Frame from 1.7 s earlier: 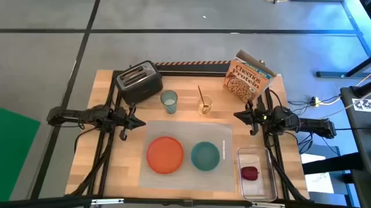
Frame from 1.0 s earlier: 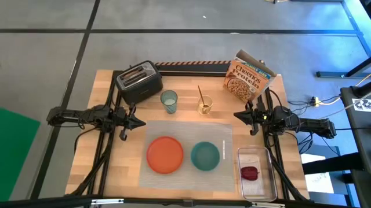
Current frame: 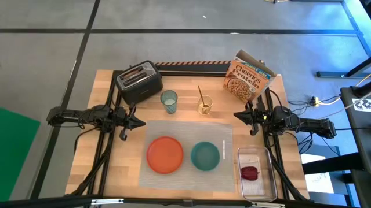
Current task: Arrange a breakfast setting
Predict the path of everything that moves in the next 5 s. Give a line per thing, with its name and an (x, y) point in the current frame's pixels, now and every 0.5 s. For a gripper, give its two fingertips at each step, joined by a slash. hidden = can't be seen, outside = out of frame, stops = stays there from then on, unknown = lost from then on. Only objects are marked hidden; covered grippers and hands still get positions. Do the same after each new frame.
orange Cheerios cereal box: (249, 77) (249, 77) (249, 77) (249, 77) (249, 77) (249, 77) (249, 77) (249, 77) (246, 76) (241, 74) (238, 68)
robot's left gripper: (146, 125)/(146, 125) (146, 125)/(146, 125) (146, 125)/(146, 125) (140, 109)/(140, 109) (129, 92)/(129, 92) (144, 93)/(144, 93) (160, 88)/(161, 91) (165, 82)/(167, 85) (169, 84)/(170, 88) stops
robot's right gripper: (234, 115)/(234, 115) (233, 115)/(233, 115) (235, 113)/(235, 113) (241, 99)/(241, 99) (252, 74)/(257, 68) (267, 82)/(278, 77) (261, 91)/(272, 89) (259, 87)/(270, 86) (251, 87)/(262, 84) (246, 81)/(251, 79) (250, 68)/(250, 68)

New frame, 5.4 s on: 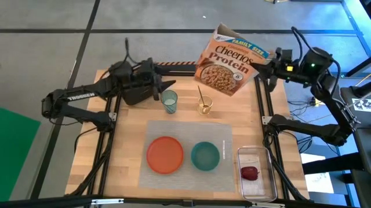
orange Cheerios cereal box: (231, 61) (211, 74) (206, 76) (193, 88) (171, 116) (173, 136) (178, 136) (179, 129) (180, 124) (183, 124) (186, 124)
robot's left gripper: (174, 69)/(177, 81) (191, 70)/(191, 83) (191, 81)/(191, 86) (171, 87)/(171, 88) (152, 114)/(152, 115) (156, 131)/(155, 132) (170, 124)/(169, 124) (172, 116)/(171, 116) (175, 113)/(174, 113) (177, 110)/(176, 111) (183, 113)/(182, 113)
robot's right gripper: (250, 64)/(250, 64) (231, 72)/(231, 72) (229, 70)/(229, 70) (228, 76)/(228, 68) (241, 70)/(243, 60) (238, 85)/(240, 75) (238, 89)/(240, 79) (241, 90)/(243, 80) stops

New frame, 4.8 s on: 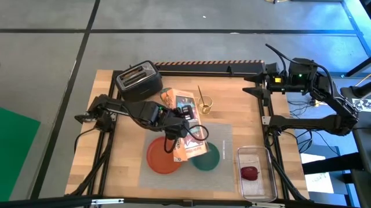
orange Cheerios cereal box: (185, 124) (188, 123) (188, 125) (190, 126) (191, 126) stops
robot's left gripper: (181, 113)/(180, 113) (186, 112)/(185, 112) (187, 115)/(186, 115) (188, 116)/(187, 116) (190, 117)/(188, 117) (190, 119)/(189, 119) (191, 120)/(190, 120) (190, 123)/(189, 123) stops

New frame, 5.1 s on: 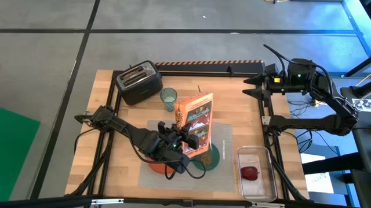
robot's left gripper: (191, 123)/(190, 123) (190, 125)/(189, 124) (190, 126)/(189, 126) (190, 129)/(189, 129) (191, 130)/(190, 129) (192, 128)/(191, 128) (191, 125)/(190, 124) (191, 123)/(190, 123) (188, 122)/(187, 122) (185, 119)/(185, 119) (185, 119)/(184, 119)

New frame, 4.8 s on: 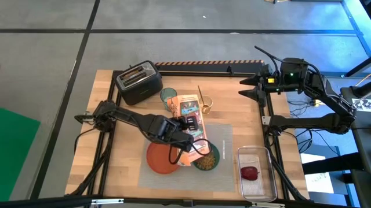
orange Cheerios cereal box: (188, 130) (187, 128) (197, 114) (210, 98) (217, 87) (220, 81) (223, 75) (232, 65) (242, 66) (244, 75) (245, 77)
robot's left gripper: (185, 118)/(184, 118) (184, 116)/(183, 117) (182, 112)/(182, 113) (188, 102)/(187, 102) (196, 71)/(196, 71) (204, 75)/(204, 75) (200, 78)/(200, 79) (186, 59)/(189, 65) (177, 54)/(182, 62) (177, 61)/(182, 69) (176, 67)/(181, 75)
robot's right gripper: (239, 93)/(240, 84) (240, 92)/(241, 83) (243, 89)/(243, 79) (263, 79)/(258, 67) (269, 75)/(264, 61) (256, 70)/(253, 57) (238, 65)/(238, 64) (241, 61)/(241, 61) (258, 62)/(258, 62) (251, 78)/(251, 78) (248, 84)/(251, 83)

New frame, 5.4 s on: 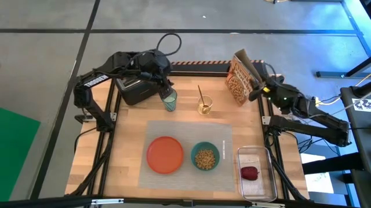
slice of toast: hidden hidden (134, 78) (134, 78) (134, 78) (134, 78) (134, 78) (132, 75) (137, 68) (148, 60) (163, 110)
robot's left gripper: (169, 76)/(173, 84) (165, 77)/(170, 86) (150, 67)/(154, 75) (141, 71)/(144, 73) (132, 72)/(134, 74) (130, 73)/(132, 74) (130, 75)/(131, 76) (129, 74)/(130, 74) (132, 56)/(132, 56) (142, 58)/(142, 58) (161, 102)/(161, 102)
robot's right gripper: (250, 80)/(257, 75) (259, 70)/(268, 66) (259, 70)/(265, 65) (256, 73)/(259, 69) stops

